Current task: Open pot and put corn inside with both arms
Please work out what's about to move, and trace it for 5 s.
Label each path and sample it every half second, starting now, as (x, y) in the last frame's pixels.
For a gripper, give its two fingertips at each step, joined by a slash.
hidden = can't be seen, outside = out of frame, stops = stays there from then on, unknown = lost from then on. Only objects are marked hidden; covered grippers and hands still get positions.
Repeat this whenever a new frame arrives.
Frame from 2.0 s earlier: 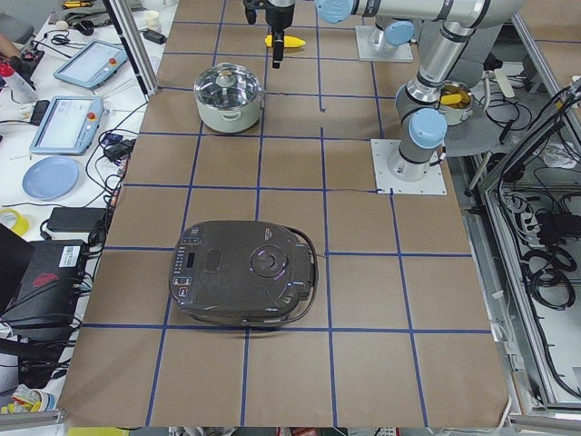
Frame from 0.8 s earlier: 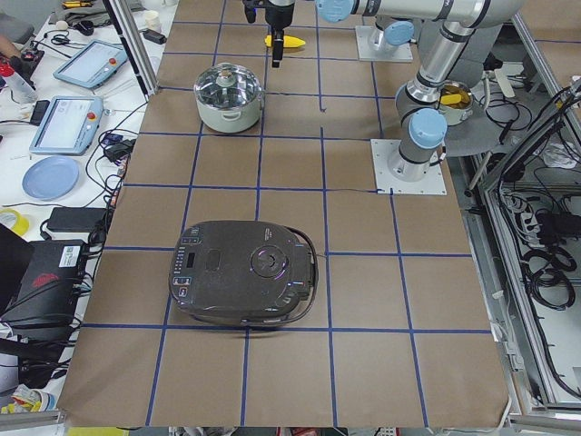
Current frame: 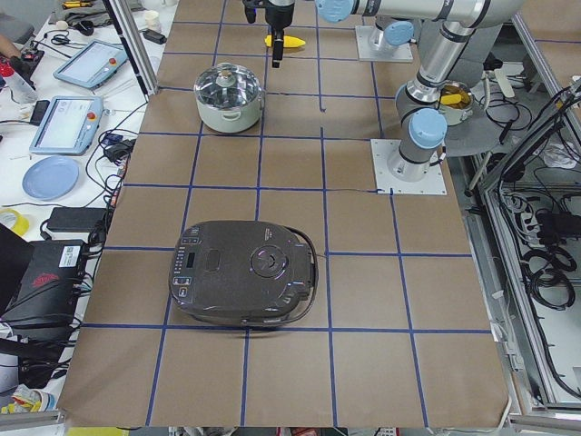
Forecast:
robot's left gripper: (275, 70)/(274, 51) (275, 70)/(274, 51) (275, 70)/(274, 51) (275, 70)/(274, 51) (273, 71)/(272, 52) (257, 86)/(256, 67) (229, 89)/(228, 71) (223, 83)/(222, 67) (225, 88)/(225, 74) (225, 86)/(225, 76) (219, 79)/(220, 70)
robot's right gripper: outside outside outside outside outside (263, 1)/outside (264, 32)/(266, 21) (270, 49)/(271, 38) (276, 52)/(276, 41) (277, 52)/(277, 42) (274, 48)/(274, 44)

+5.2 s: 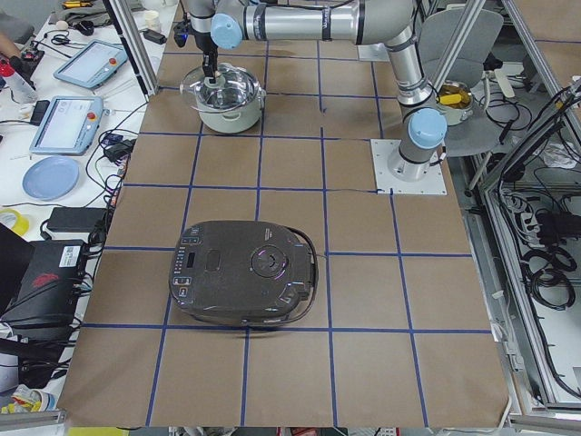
glass pot lid: (215, 89) (218, 139) (229, 167) (244, 182) (250, 187) stops
yellow corn cob: hidden (252, 20) (245, 29) (233, 46) (228, 65) (227, 86) (226, 100) stops
robot's left gripper: (213, 87)/(215, 78) (212, 138)/(216, 128) (228, 180)/(232, 169) (246, 186)/(248, 176) (248, 185)/(251, 175) (244, 188)/(249, 168) (239, 169)/(246, 149) (249, 121)/(253, 101) (268, 73)/(268, 57) (272, 59)/(273, 43) (265, 62)/(266, 44)
robot's right gripper: (268, 44)/(268, 39) (250, 31)/(250, 27) (234, 36)/(234, 32) (221, 52)/(222, 48) (217, 76)/(219, 71) (219, 87)/(222, 80) (222, 88)/(227, 77) (229, 54)/(229, 42) (253, 9)/outside outside (275, 1)/outside

